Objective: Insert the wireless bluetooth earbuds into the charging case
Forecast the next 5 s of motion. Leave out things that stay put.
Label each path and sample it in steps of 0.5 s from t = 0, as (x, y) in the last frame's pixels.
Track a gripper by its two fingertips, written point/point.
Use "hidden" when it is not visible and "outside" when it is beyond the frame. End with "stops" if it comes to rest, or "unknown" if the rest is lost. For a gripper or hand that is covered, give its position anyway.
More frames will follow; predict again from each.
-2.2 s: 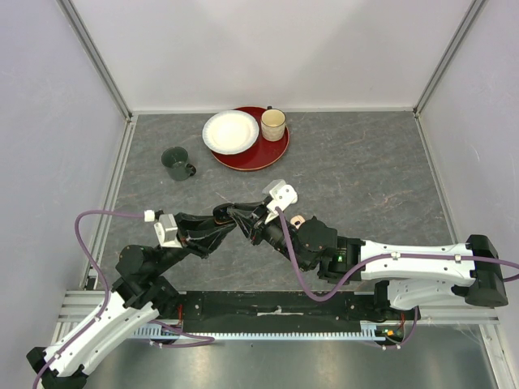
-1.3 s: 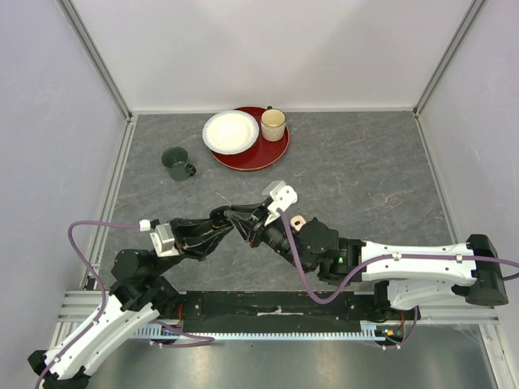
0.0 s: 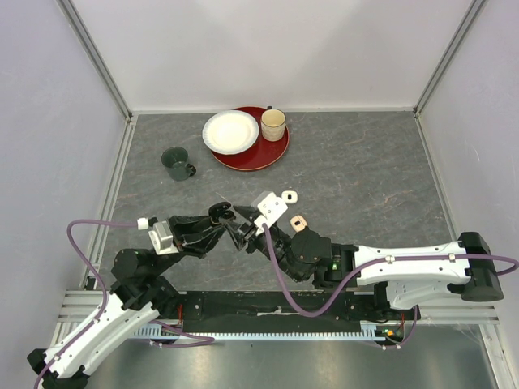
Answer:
black charging case: (221, 212) (217, 212) (211, 213) (207, 213) (205, 213) (204, 213) (203, 213) stops
robot's left gripper: (228, 214)/(231, 220) (226, 212)/(230, 218) (220, 213)/(224, 220) (215, 214)/(219, 221) (214, 214)/(218, 220) (213, 213)/(217, 219) (213, 213)/(217, 219) (209, 212)/(214, 218) stops
robot's right gripper: (220, 218)/(232, 207) (232, 192)/(262, 177) (265, 159)/(288, 164) (236, 206)/(255, 209) (230, 211)/(247, 215) (229, 212)/(242, 216) (229, 212)/(240, 216) (229, 214)/(237, 216) (227, 212)/(235, 214) stops

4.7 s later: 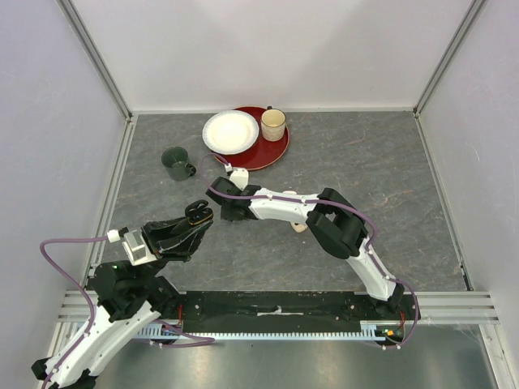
black charging case: (199, 212) (199, 212) (203, 210) (206, 209) (208, 208) (209, 207) (210, 207) (212, 207) stops
robot's left gripper: (207, 212)/(211, 218) (207, 212)/(211, 218) (211, 210)/(215, 216) (214, 209)/(218, 215) (216, 209)/(220, 215) (217, 208)/(221, 214) stops
robot's right gripper: (229, 213)/(234, 213) (232, 212)/(236, 212) (265, 223)/(270, 224) (262, 224)/(272, 225) (263, 225)/(273, 223) (266, 224)/(272, 222) (269, 222)/(272, 221) (271, 222)/(275, 221) (269, 222)/(276, 221) (270, 223)/(276, 223) (273, 224)/(277, 224)

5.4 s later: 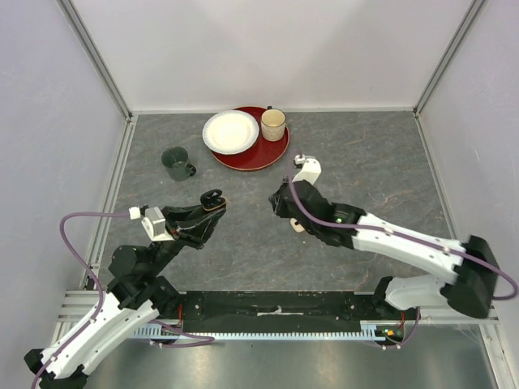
black charging case: (213, 200) (221, 201) (228, 202) (229, 202) (229, 202) (228, 202) stops
robot's left gripper: (220, 202)/(224, 207) (230, 197)/(234, 202) (237, 204)/(240, 209) (237, 203)/(240, 209) (237, 204)/(241, 210) (236, 204)/(240, 210) (236, 205)/(240, 211) (235, 205)/(239, 211) stops
robot's right gripper: (272, 198)/(276, 198) (265, 182)/(268, 181) (243, 183)/(246, 182) (227, 191)/(230, 190) (220, 198)/(223, 197) (222, 200)/(226, 198) (221, 194)/(224, 193) (220, 197)/(223, 196) (222, 198)/(226, 197) (222, 200)/(226, 199) (216, 198)/(234, 191)

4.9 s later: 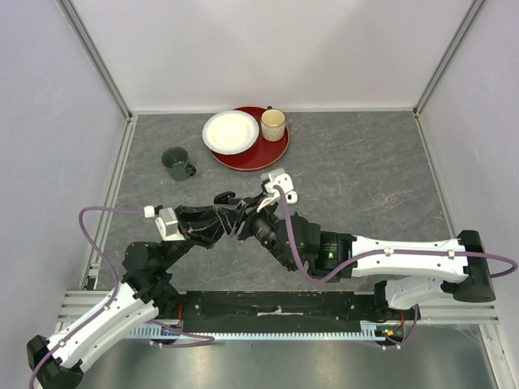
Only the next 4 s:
black charging case: (225, 203) (222, 203) (229, 205) (239, 208) (249, 210) (259, 211) (265, 214) (271, 218) (277, 221)
robot's left gripper: (233, 204)/(237, 210) (231, 204)/(235, 210) (237, 207)/(240, 214) (246, 214)/(249, 220) (253, 217)/(256, 223) (261, 212)/(264, 217) (274, 220)/(278, 221) (279, 225)/(283, 224) (277, 225)/(285, 223)
robot's right gripper: (216, 203)/(230, 197) (220, 191)/(243, 181) (242, 157)/(269, 153) (236, 180)/(260, 175) (242, 194)/(265, 189) (260, 199)/(283, 198) (298, 193)/(321, 201) stops

